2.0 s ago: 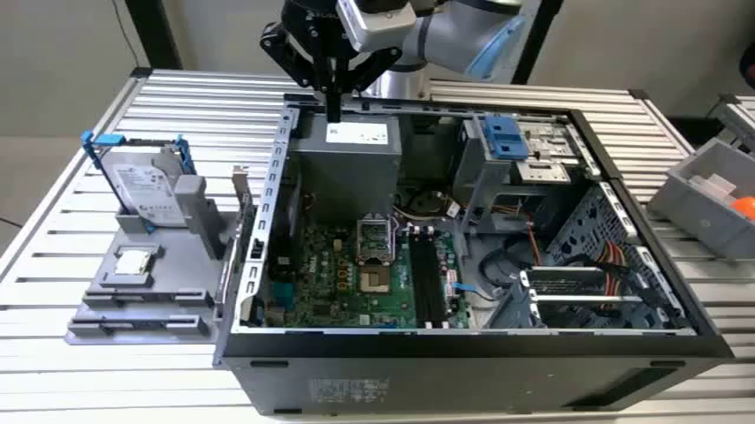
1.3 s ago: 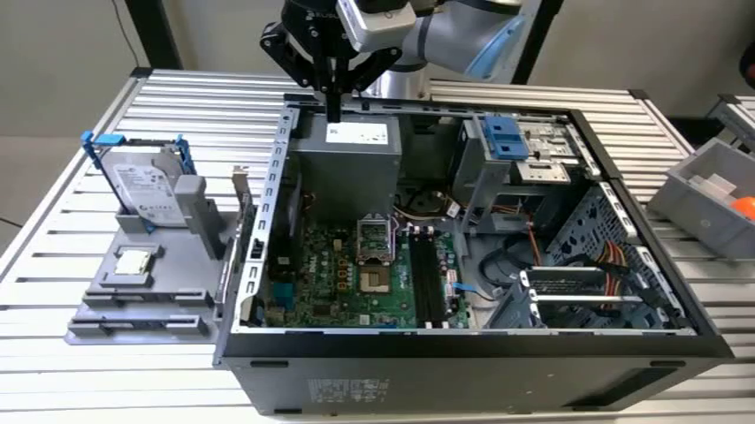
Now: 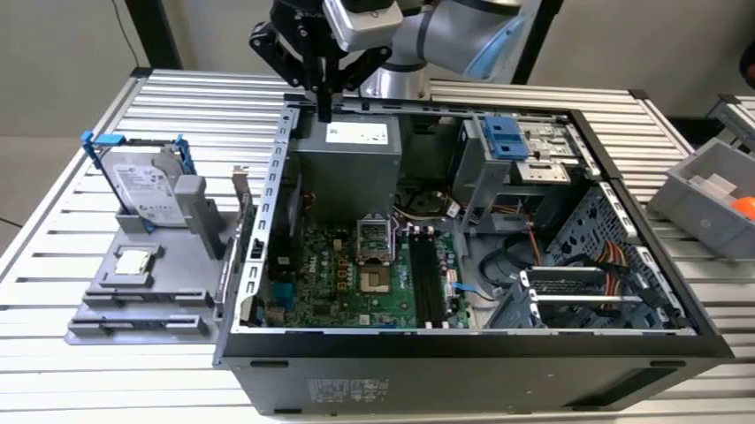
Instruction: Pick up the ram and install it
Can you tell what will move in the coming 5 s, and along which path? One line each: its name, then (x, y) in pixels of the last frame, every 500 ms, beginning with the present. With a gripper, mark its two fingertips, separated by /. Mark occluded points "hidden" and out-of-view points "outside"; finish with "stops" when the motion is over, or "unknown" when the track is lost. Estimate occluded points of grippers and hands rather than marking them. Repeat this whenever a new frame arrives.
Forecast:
gripper: (327, 118)/(327, 118) (319, 118)/(319, 118) (312, 118)/(312, 118) (308, 118)/(308, 118) (306, 118)/(306, 118) (304, 118)/(304, 118) (303, 118)/(303, 118) (301, 117)/(301, 117) (298, 117)/(298, 117) (294, 117)/(294, 117) (291, 117)/(291, 117)

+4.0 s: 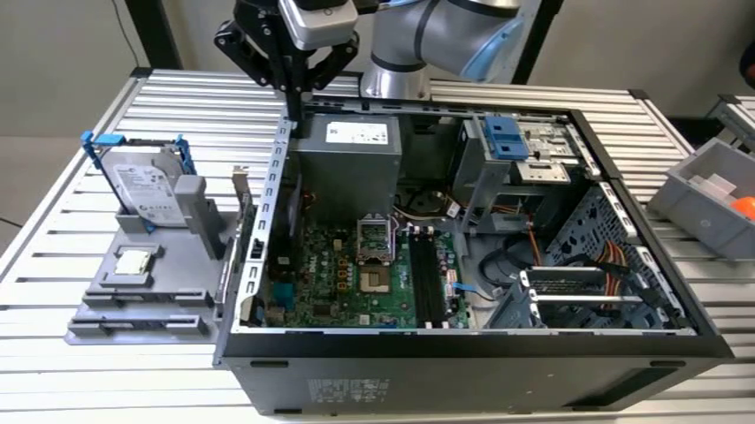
gripper: (298, 117)/(298, 117) (294, 117)/(294, 117) (291, 117)/(291, 117) (286, 117)/(286, 117) (280, 117)/(280, 117) (274, 117)/(274, 117) (269, 117)/(269, 117) (265, 117)/(265, 117) (261, 117)/(261, 117) (257, 116)/(257, 116) (252, 116)/(252, 116)

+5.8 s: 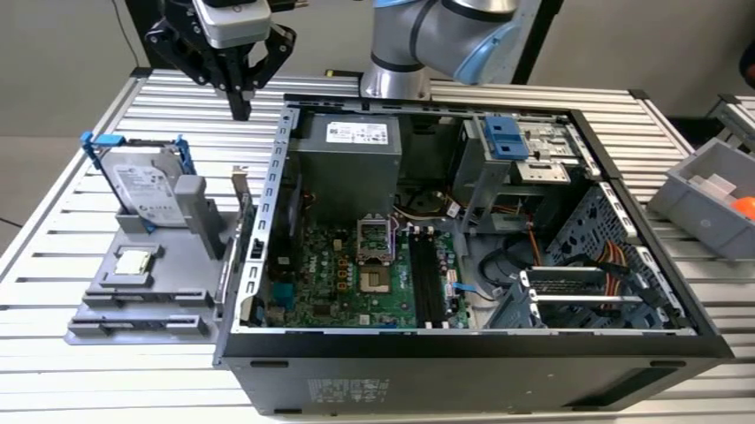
gripper: (244, 116)/(244, 116) (237, 116)/(237, 116) (230, 116)/(230, 116) (224, 116)/(224, 116) (218, 116)/(218, 116) (214, 115)/(214, 115) (209, 115)/(209, 115) (205, 115)/(205, 115) (200, 115)/(200, 115) (194, 115)/(194, 115) (189, 115)/(189, 115)

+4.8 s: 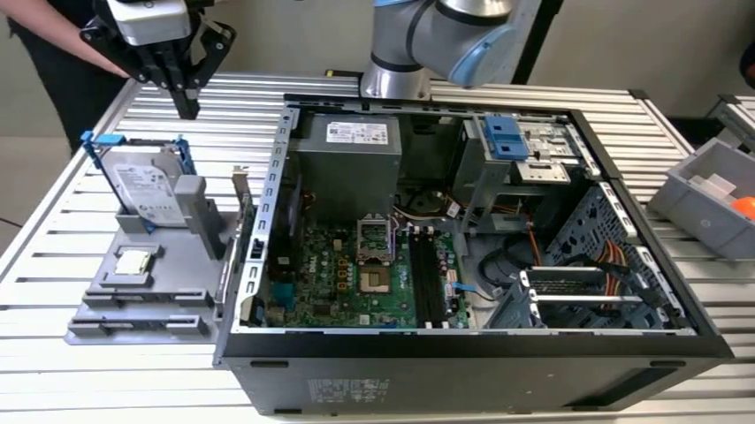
gripper: (191, 115)/(191, 115) (185, 115)/(185, 115) (178, 115)/(178, 115) (172, 114)/(172, 114) (166, 114)/(166, 114) (162, 114)/(162, 114) (159, 114)/(159, 114) (153, 114)/(153, 114) (146, 114)/(146, 114) (140, 114)/(140, 114) (133, 114)/(133, 114)

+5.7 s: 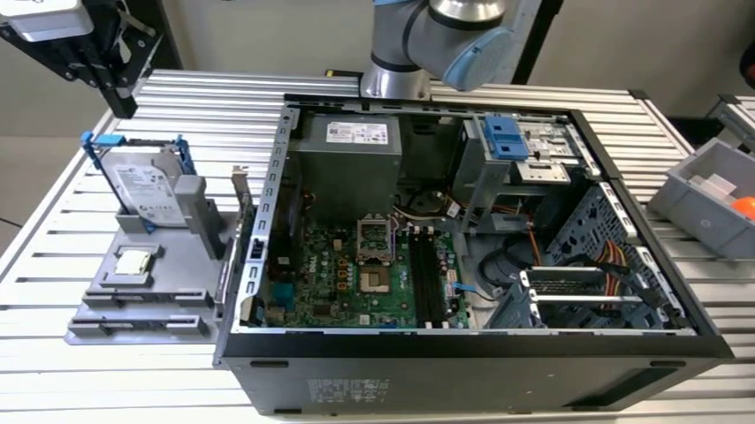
gripper: (127, 113)/(127, 113) (127, 114)/(127, 114) (126, 115)/(126, 115) (124, 118)/(124, 118) (122, 122)/(122, 122) (119, 126)/(119, 126) (117, 130)/(117, 130) (114, 134)/(114, 134) (112, 137)/(112, 137) (110, 141)/(110, 141) (107, 145)/(107, 145)

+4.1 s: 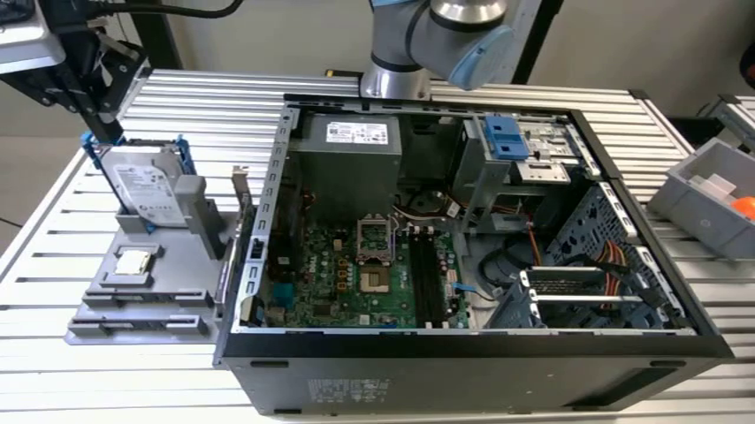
gripper: (112, 138)/(112, 138) (109, 142)/(109, 142) (107, 146)/(107, 146) (104, 151)/(104, 151) (96, 157)/(96, 157) (89, 164)/(89, 164) (84, 169)/(84, 169) (80, 173)/(80, 173) (77, 177)/(77, 177) (73, 182)/(73, 182) (70, 187)/(70, 187)

